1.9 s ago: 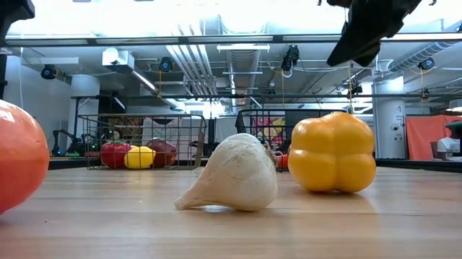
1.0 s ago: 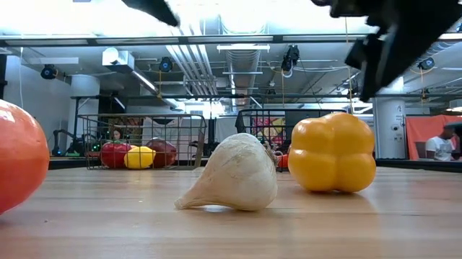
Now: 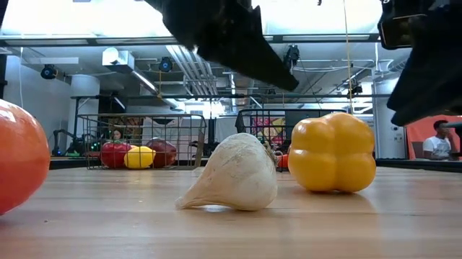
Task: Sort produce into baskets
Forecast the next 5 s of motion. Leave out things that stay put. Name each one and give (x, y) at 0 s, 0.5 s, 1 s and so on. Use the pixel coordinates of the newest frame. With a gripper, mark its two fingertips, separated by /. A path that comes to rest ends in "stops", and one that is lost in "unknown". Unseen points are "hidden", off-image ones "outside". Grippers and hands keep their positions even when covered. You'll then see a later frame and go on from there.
robot's left gripper: (294, 82)/(294, 82) (298, 109)/(298, 109) (294, 113)/(295, 113) (296, 111)/(296, 111) (284, 132)/(284, 132) (277, 128)/(277, 128) (279, 134)/(279, 134) (277, 134)/(277, 134) (275, 137)/(275, 137) (275, 140)/(275, 140) (284, 147)/(284, 147)
robot's right gripper: (394, 109)/(397, 121) (374, 89)/(385, 121) (359, 97)/(380, 145) (357, 120)/(382, 169) (344, 119)/(363, 164) (363, 117)/(364, 154) (374, 67)/(342, 88) (367, 72)/(343, 95) (353, 109)/(335, 111) (362, 109)/(333, 115) (349, 134)/(324, 128)

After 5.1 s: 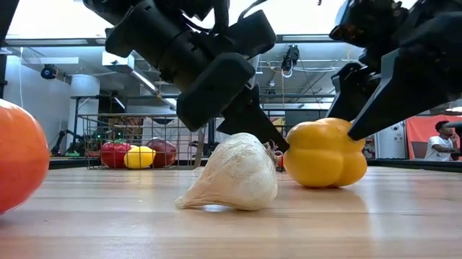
yellow bell pepper: (325, 153) (331, 153) (327, 153) (322, 117) (317, 71) (301, 39) (281, 59) (281, 103) (284, 117) (283, 119) (279, 118)
robot's left gripper: (285, 148)/(285, 148) (293, 160)/(293, 160) (286, 157)/(286, 157) (269, 138)/(269, 138) (218, 64)/(218, 64) (198, 26)/(198, 26) (198, 27)/(198, 27) (196, 29)/(196, 29) stops
robot's right gripper: (348, 136)/(323, 131) (348, 158)/(318, 147) (343, 156)/(318, 148) (338, 134)/(317, 129) (312, 73)/(309, 53) (314, 60)/(319, 26) (263, 43)/(279, 47) (278, 109)/(295, 108) (277, 117)/(296, 115) (275, 114)/(294, 112) (270, 111)/(290, 111)

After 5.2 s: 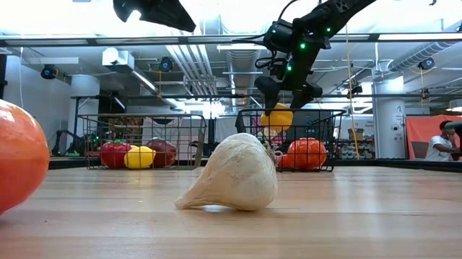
yellow bell pepper: (277, 118) (276, 118) (261, 114) (255, 122) (266, 126) (267, 118) (263, 107) (261, 92) (263, 96) (260, 97) (267, 141)
robot's left gripper: (194, 29)/(194, 29) (194, 29)/(194, 29) (194, 29)/(194, 29) (194, 30)/(194, 30) (194, 30)/(194, 30) outside outside outside outside outside outside
robot's right gripper: (269, 112)/(289, 112) (269, 113)/(288, 112) (254, 104)/(274, 108) (246, 117)/(264, 123) (262, 122)/(281, 121) (251, 111)/(269, 115) (256, 109)/(275, 111) (254, 85)/(273, 89) (255, 89)/(274, 93) (254, 89)/(272, 96) (254, 90)/(272, 97)

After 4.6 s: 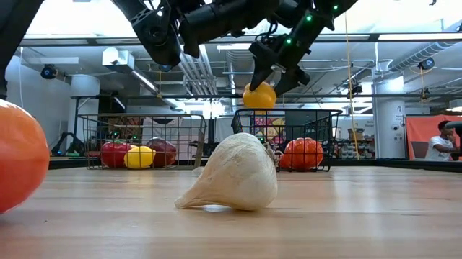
yellow bell pepper: (259, 97) (269, 152) stops
white garlic bulb: (234, 175) (234, 175) (234, 175) (234, 175) (234, 175) (234, 175) (234, 175) (234, 175) (232, 174) (251, 119) (274, 59)
robot's left gripper: outside (291, 9)/(291, 9) (226, 34)/(226, 34) outside outside (85, 45)/(85, 45) outside outside outside outside outside
robot's right gripper: (253, 89)/(272, 96) (256, 88)/(274, 94) (293, 52)/(310, 63) (335, 29)/(323, 61) outside/(343, 8) outside/(298, 51) (301, 101)/(272, 128) (250, 179)/(241, 172) (244, 173)/(241, 171) (258, 113)/(253, 118) (277, 37)/(280, 36)

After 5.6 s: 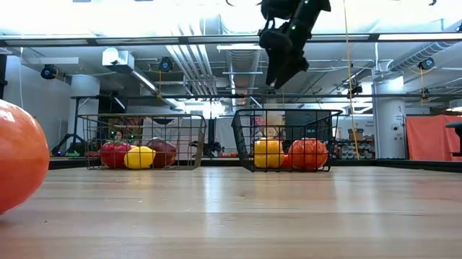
white garlic bulb: (271, 114) (267, 158) (258, 160) stops
robot's left gripper: outside outside outside outside outside outside outside outside outside (48, 49)/(54, 44) (209, 25)/(215, 25)
robot's right gripper: (270, 82)/(277, 85) (274, 69)/(280, 75) (292, 43)/(290, 56) (295, 58)/(292, 70) (293, 57)/(291, 69) (293, 57)/(291, 69) (294, 58)/(291, 70) (295, 60)/(292, 72) (295, 61)/(293, 73) (309, 58)/(305, 70) (325, 25)/(317, 42)

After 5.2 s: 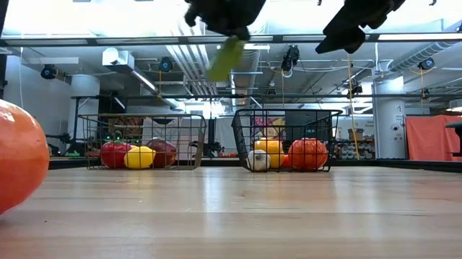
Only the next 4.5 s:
corn cob in green husk: (226, 58) (259, 88) (280, 130) (284, 149) stops
robot's left gripper: (240, 38)/(245, 39) (264, 60)/(269, 58) (264, 77)/(279, 75) (231, 40)/(244, 44) outside outside outside outside outside outside
robot's right gripper: (324, 33)/(318, 49) (325, 37)/(318, 52) (328, 47)/(322, 62) (332, 51)/(325, 67) (338, 51)/(327, 73) (331, 56)/(318, 84) (292, 42)/(275, 78) (241, 75)/(235, 95) (194, 24)/(199, 57) (165, 97)/(179, 111)

